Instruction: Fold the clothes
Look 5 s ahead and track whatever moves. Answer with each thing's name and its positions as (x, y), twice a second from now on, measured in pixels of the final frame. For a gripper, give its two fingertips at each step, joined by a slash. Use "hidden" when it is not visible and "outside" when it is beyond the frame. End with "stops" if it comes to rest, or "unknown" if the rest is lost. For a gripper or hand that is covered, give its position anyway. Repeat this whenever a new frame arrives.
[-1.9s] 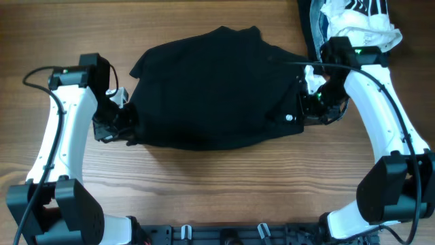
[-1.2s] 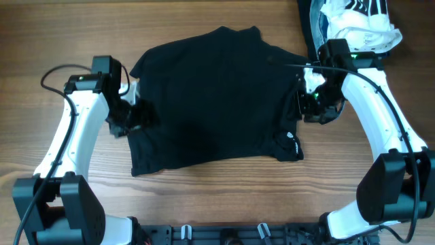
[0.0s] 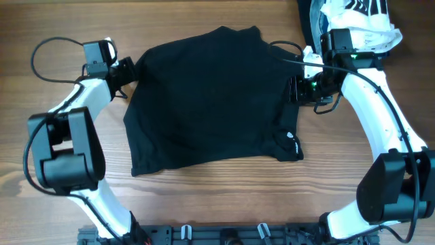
black T-shirt: (212, 100) (212, 100) (212, 100) (212, 100) (212, 100) (210, 98) (206, 95) (195, 96) stops
robot's left gripper: (116, 74)/(134, 67) (120, 73)/(137, 67) (131, 68)/(136, 67) (135, 69)/(135, 69) (134, 67)/(134, 67) (123, 50)/(123, 50) (109, 29)/(109, 29) (66, 36)/(97, 34) (90, 66)/(122, 55) (96, 135)/(127, 113) (117, 170)/(136, 146)
robot's right gripper: (283, 98)/(299, 99) (283, 97)/(299, 98) (283, 97)/(299, 97) (283, 96)/(299, 97) (283, 95)/(299, 96) (283, 94)/(299, 95) (283, 92)/(299, 93) (282, 87)/(299, 88) (282, 88)/(304, 90) (281, 90)/(311, 94) (281, 89)/(311, 94)

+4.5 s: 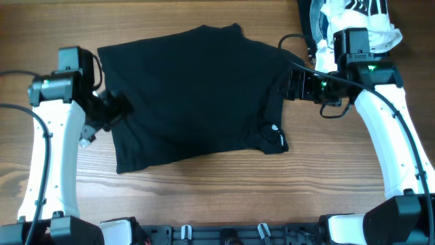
black T-shirt: (195, 96) (195, 96) (195, 96) (195, 96) (196, 94) (197, 92) (198, 89) (198, 88) (198, 86) (197, 88) (196, 91)
robot's left gripper: (96, 135)/(127, 113) (117, 170)/(136, 146) (127, 175)/(137, 156) (124, 168)/(130, 154) (126, 162)/(126, 162) (115, 137)/(115, 136) (107, 127)/(107, 127) (107, 127)/(107, 127) (98, 126)/(98, 126) (97, 135)/(98, 134) (100, 136)/(100, 136)
robot's right gripper: (281, 90)/(311, 94) (281, 89)/(311, 94) (281, 89)/(311, 94) (281, 89)/(311, 93) (282, 99)/(310, 104) (272, 127)/(295, 126) (275, 139)/(290, 138) (276, 142)/(278, 143) (288, 136)/(288, 136) (300, 133)/(300, 133) (306, 125)/(314, 125)

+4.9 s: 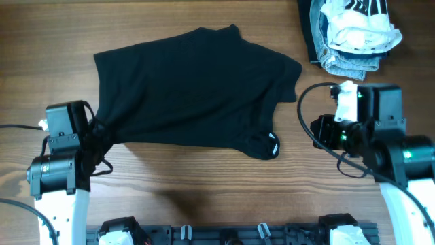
black T-shirt: (196, 91) (195, 92) (195, 93) (195, 93) (196, 93) (195, 93) (195, 93) (201, 97) stops
robot's left gripper: (100, 136)/(100, 136) (105, 137)/(105, 137) (106, 134)/(106, 134) (105, 133)/(105, 133) (105, 135)/(106, 135) (102, 137)/(102, 137) (102, 137)/(102, 137) (100, 138)/(100, 137) (100, 144)/(100, 144) (105, 131)/(105, 131) (109, 120)/(109, 120)
robot's right gripper: (312, 125)/(314, 125) (258, 135)/(274, 132) (245, 148)/(258, 144) (253, 151)/(253, 151) (269, 145)/(269, 145) (268, 144)/(287, 140) (265, 141)/(277, 140) (286, 145)/(287, 145) (305, 138)/(305, 138) (288, 116)/(288, 116) (281, 94)/(281, 94)

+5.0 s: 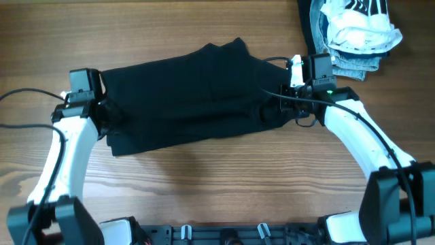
robot's left gripper: (108, 120)/(108, 120) (99, 127)/(120, 108) (89, 100)/(119, 82) (81, 62)/(113, 51) (92, 67)/(121, 65) (101, 71)/(125, 71) (112, 70)/(118, 70) (110, 77)/(110, 77) (113, 73)/(113, 73) (119, 72)/(119, 72) (119, 73)/(119, 73)
robot's right gripper: (281, 94)/(282, 94) (266, 93)/(289, 92) (265, 68)/(294, 63) (265, 58)/(295, 50) (265, 58)/(295, 50) (266, 60)/(295, 52) (266, 59)/(295, 50) (255, 38)/(280, 32) (225, 45)/(245, 41) (228, 44)/(248, 41) (235, 41)/(241, 41)

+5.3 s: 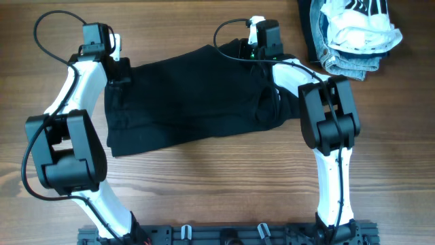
black T-shirt: (203, 98) (203, 98) (203, 100) (203, 101) (203, 101) (203, 100) (203, 101) (203, 106) (204, 112) (209, 113) (209, 113)
robot's left gripper: (119, 73)/(119, 73) (119, 75)/(119, 75) (112, 82)/(112, 82) (111, 81)/(112, 81) (111, 80)/(111, 80) (111, 80)/(111, 80) (107, 73)/(107, 73) (98, 80)/(98, 80) (99, 103)/(99, 103) (95, 120)/(123, 110) (96, 115)/(128, 105)
robot's right gripper: (237, 45)/(239, 45) (246, 42)/(246, 42) (261, 69)/(261, 69) (242, 62)/(258, 60) (236, 63)/(251, 59) (239, 59)/(242, 58) (264, 49)/(264, 49) (284, 62)/(284, 62) (291, 92)/(292, 92) (284, 101)/(302, 100) (278, 73)/(299, 72)

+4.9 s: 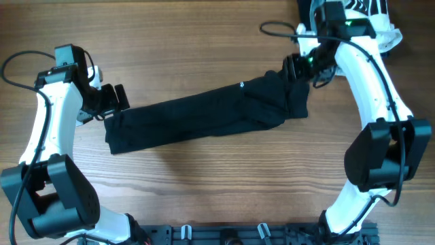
robot's left gripper: (95, 116)/(126, 105) (105, 128)/(135, 120) (114, 124)/(128, 120) (109, 113)/(109, 113) (91, 99)/(91, 99) (153, 86)/(153, 86) (167, 89)/(178, 89) (164, 98)/(194, 100) (144, 79)/(176, 78) (123, 73)/(156, 69) (121, 73)/(155, 70)
robot's right gripper: (281, 77)/(301, 76) (276, 67)/(297, 65) (275, 64)/(296, 63) (275, 67)/(296, 66) (275, 67)/(296, 66) (275, 67)/(296, 66) (275, 67)/(296, 67) (275, 67)/(296, 67) (263, 98)/(283, 101) (258, 103)/(275, 109) (261, 101)/(279, 109)

